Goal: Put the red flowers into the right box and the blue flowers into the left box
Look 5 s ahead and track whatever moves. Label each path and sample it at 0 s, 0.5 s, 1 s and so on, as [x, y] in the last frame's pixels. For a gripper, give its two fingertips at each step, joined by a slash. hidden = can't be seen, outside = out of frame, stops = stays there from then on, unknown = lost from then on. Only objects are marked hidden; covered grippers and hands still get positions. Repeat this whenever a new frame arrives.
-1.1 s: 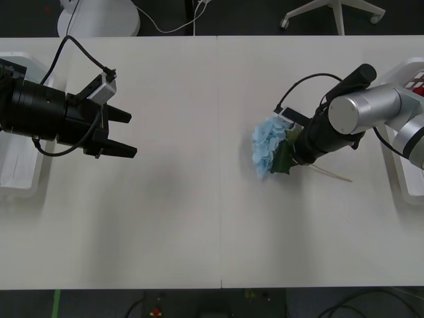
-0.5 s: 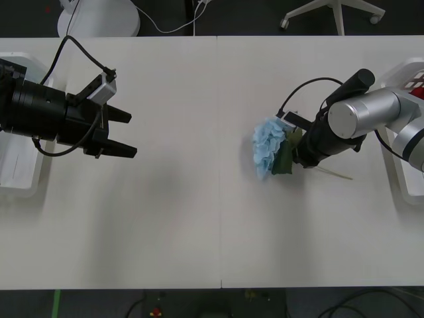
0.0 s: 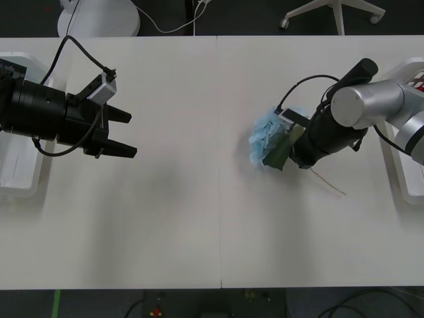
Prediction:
blue flower with stem: [280, 141] [238, 77] [191, 26] [166, 11] [158, 11] [150, 11] [146, 11] [146, 10] hidden hidden hidden
robot's left gripper: [135, 150]/[130, 120] [135, 150]/[130, 120] [136, 143]/[131, 115] [118, 118]/[115, 103] [129, 121]/[128, 107] [161, 118]/[158, 106] [164, 112]/[164, 111] [164, 111]/[164, 111] [126, 105]/[126, 105] [16, 103]/[16, 103] outside
robot's right gripper: [294, 158]/[294, 158] [239, 100]/[239, 100] [184, 54]/[185, 54] [152, 41]/[152, 41] [145, 46]/[146, 47] [138, 49]/[138, 49] [138, 49]/[138, 50] [129, 46]/[146, 52] [185, 56]/[207, 60] [282, 83]/[291, 60] [322, 116]/[320, 79]

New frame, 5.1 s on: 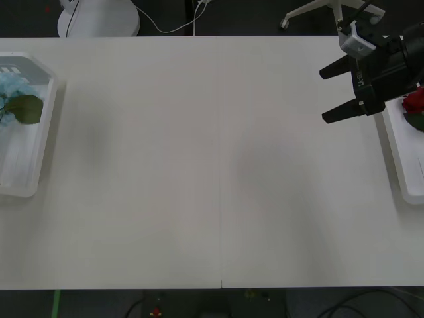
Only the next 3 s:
robot's left gripper: outside outside outside outside outside [45, 127]/[39, 102] [107, 124]/[103, 100]

